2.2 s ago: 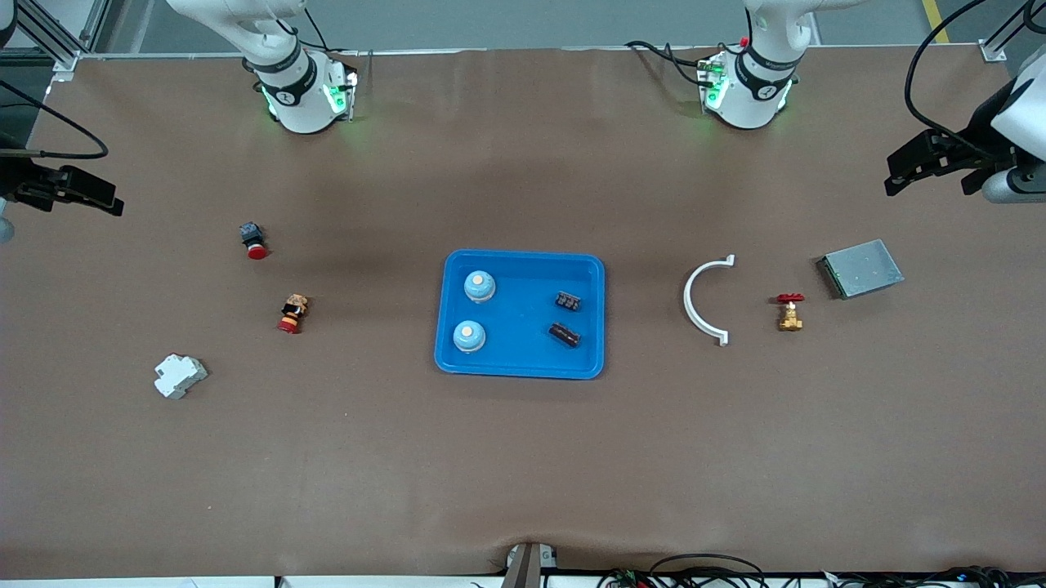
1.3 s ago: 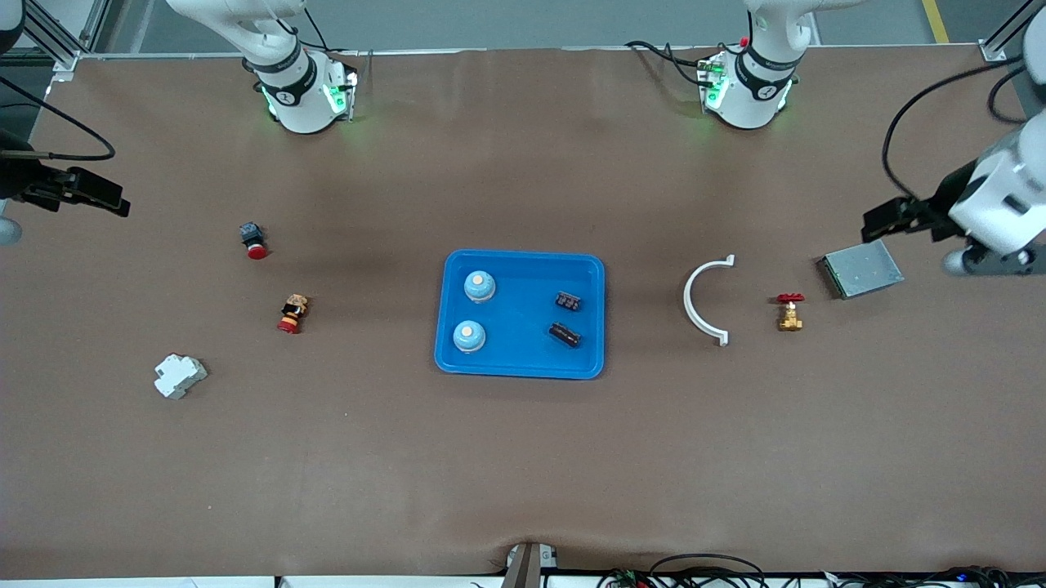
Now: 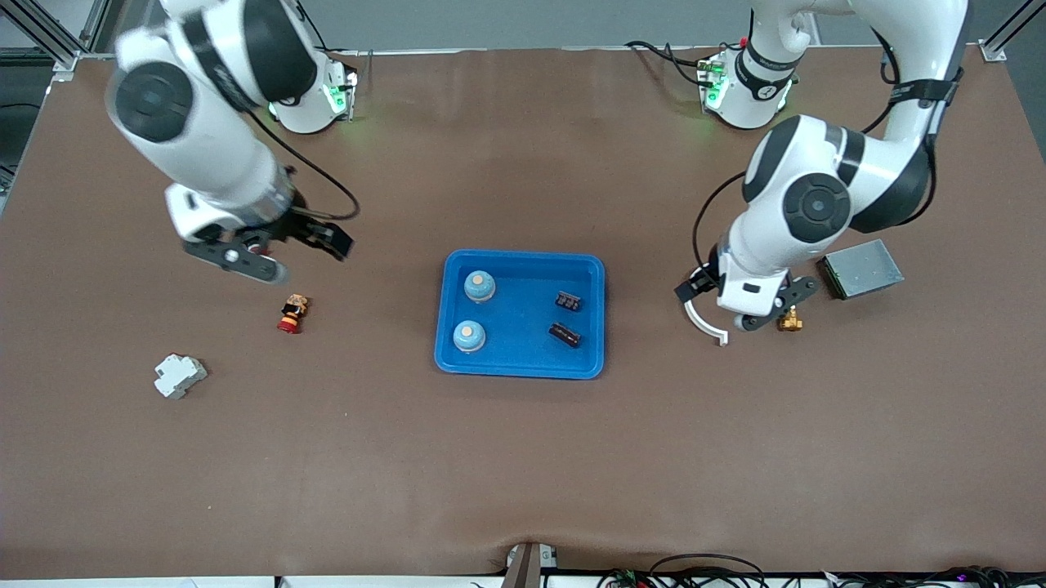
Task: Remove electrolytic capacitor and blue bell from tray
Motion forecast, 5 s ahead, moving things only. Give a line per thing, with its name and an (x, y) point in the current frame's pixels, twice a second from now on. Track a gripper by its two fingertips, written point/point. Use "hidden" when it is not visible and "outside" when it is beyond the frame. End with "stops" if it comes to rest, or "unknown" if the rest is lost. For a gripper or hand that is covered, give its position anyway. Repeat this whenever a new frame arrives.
short black electrolytic capacitor: (567, 301) (567, 301) (567, 301) (567, 301) (567, 301) (579, 305) (618, 316) (723, 332) (811, 344) (841, 350) (840, 351)
robot's left gripper: (685, 293)/(727, 267) (623, 302)/(656, 270) (573, 313)/(595, 279) (561, 316)/(575, 288) (561, 314)/(573, 290) (567, 314)/(574, 302) (624, 316)/(633, 303) (732, 333)/(744, 319) (814, 336)/(826, 324) (836, 349)/(847, 338) (837, 352)/(849, 342)
robot's right gripper: (290, 237)/(342, 255) (382, 282)/(427, 297) (430, 289)/(474, 299) (444, 292)/(486, 296) (458, 290)/(500, 292) (455, 289)/(497, 290) (457, 288)/(498, 289) (458, 289)/(498, 289) (461, 287)/(501, 287) stops

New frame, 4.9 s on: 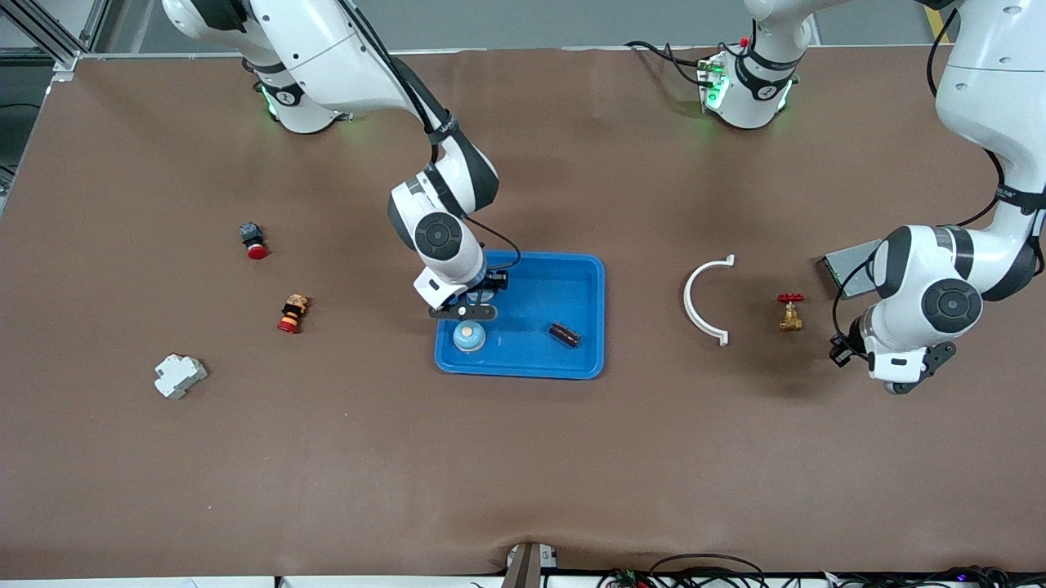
blue bell: hidden hidden (396, 276) (300, 286) (237, 303) (222, 317) (236, 324) stops
long dark brown electrolytic capacitor: (564, 335) (564, 335) (564, 335) (564, 335) (564, 335) (564, 335) (564, 335) (564, 335) hidden hidden (597, 348)
robot's left gripper: (838, 352)/(849, 342) (833, 358)/(853, 340) (828, 369)/(861, 340) (799, 368)/(831, 336) (739, 366)/(766, 330) (660, 357)/(685, 318) (601, 353)/(624, 315) (566, 355)/(587, 320) (551, 344)/(568, 321) (555, 341)/(563, 331) (584, 353)/(592, 341)
robot's right gripper: (467, 288)/(496, 288) (462, 283)/(492, 283) (382, 273)/(417, 272) (287, 287)/(324, 280) (218, 311)/(253, 299) (203, 326)/(233, 312) (223, 332)/(251, 319) (228, 332)/(256, 320) (232, 334)/(259, 322) (226, 337)/(260, 321) (213, 337)/(252, 321)

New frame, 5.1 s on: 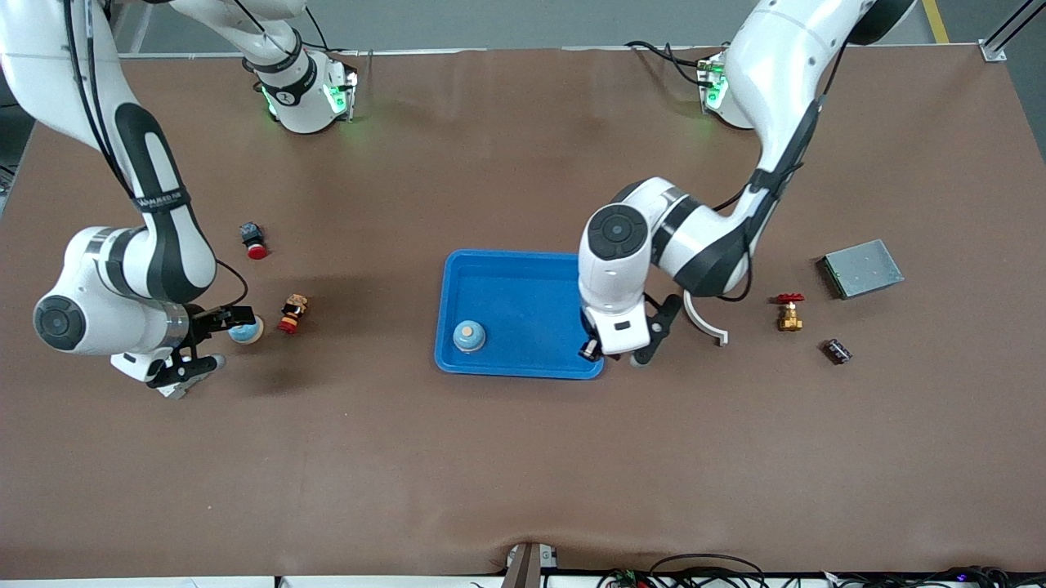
long dark brown electrolytic capacitor: (597, 348) (652, 336) (708, 320) (749, 316) (751, 310) (746, 309) stops
robot's left gripper: (600, 352)/(608, 339) (657, 334)/(666, 321) (708, 310)/(715, 297) (750, 303)/(756, 289) (749, 306)/(754, 294) (740, 316)/(748, 298) (743, 342)/(759, 302) (764, 353)/(781, 310) (772, 356)/(791, 312) (783, 357)/(806, 313) (787, 354)/(814, 311)
robot's right gripper: (211, 333)/(252, 320) (277, 317)/(321, 325) (353, 315)/(393, 336) (406, 323)/(442, 348) (439, 328)/(475, 353) (446, 330)/(480, 355) (447, 329)/(481, 353) (450, 327)/(483, 351) (459, 323)/(493, 345) (463, 328)/(488, 345) (464, 330)/(488, 345)

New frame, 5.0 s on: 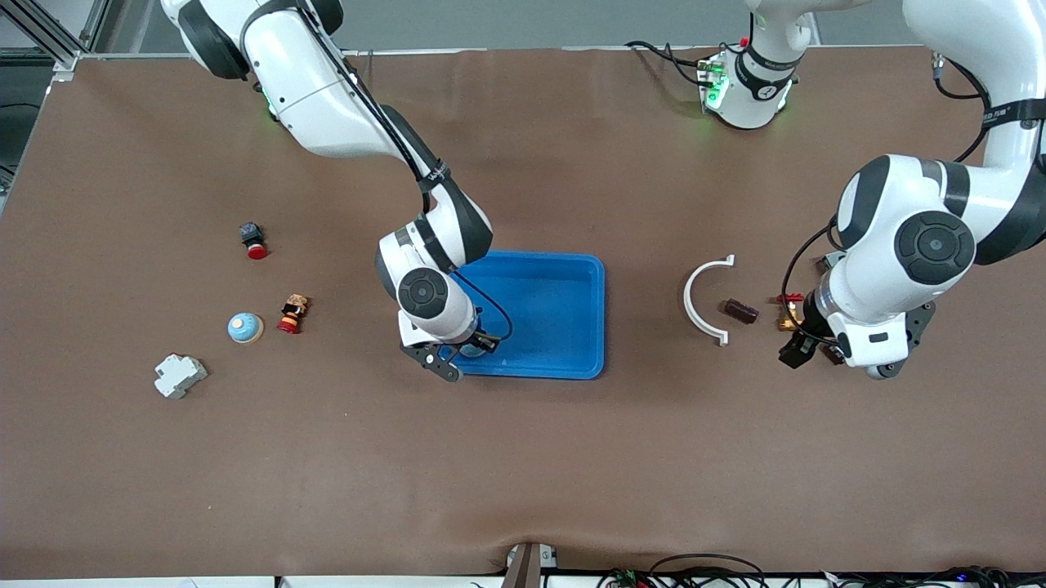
blue bell: (469, 340) (452, 338) (369, 336) (312, 338) (314, 338) (323, 324) (332, 315) stops
robot's left gripper: (787, 354)/(813, 311) (798, 352)/(828, 309) (789, 348)/(824, 306) (791, 345)/(830, 307) (784, 337)/(828, 303) (785, 328)/(836, 300) (792, 322)/(847, 298) (795, 316)/(853, 296) (800, 310)/(861, 293) (800, 305)/(864, 294) (805, 299)/(871, 290)
robot's right gripper: (464, 330)/(488, 345) (440, 324)/(468, 336) (345, 322)/(378, 328) (294, 335)/(326, 336) (300, 334)/(330, 333) (309, 318)/(337, 317) (319, 308)/(347, 306) (322, 308)/(349, 306) (322, 310)/(349, 308) (314, 311)/(354, 308) (308, 302)/(350, 298)

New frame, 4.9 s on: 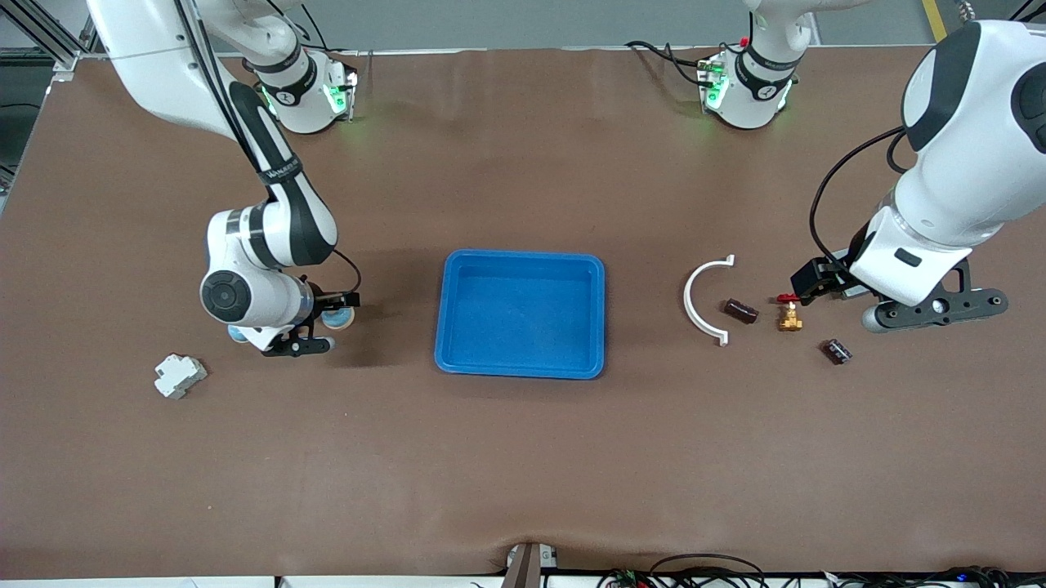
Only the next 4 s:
robot's left gripper: (804, 300)/(870, 291) (818, 299)/(884, 289) (819, 295)/(885, 286) (841, 281)/(911, 274) (844, 277)/(915, 271) (859, 246)/(933, 240) (858, 204)/(930, 200) (862, 201)/(930, 198) (878, 212)/(945, 207)
robot's right gripper: (311, 306)/(352, 302) (286, 275)/(332, 272) (244, 242)/(295, 238) (177, 210)/(232, 211) (67, 193)/(129, 202) (20, 208)/(88, 212) stops

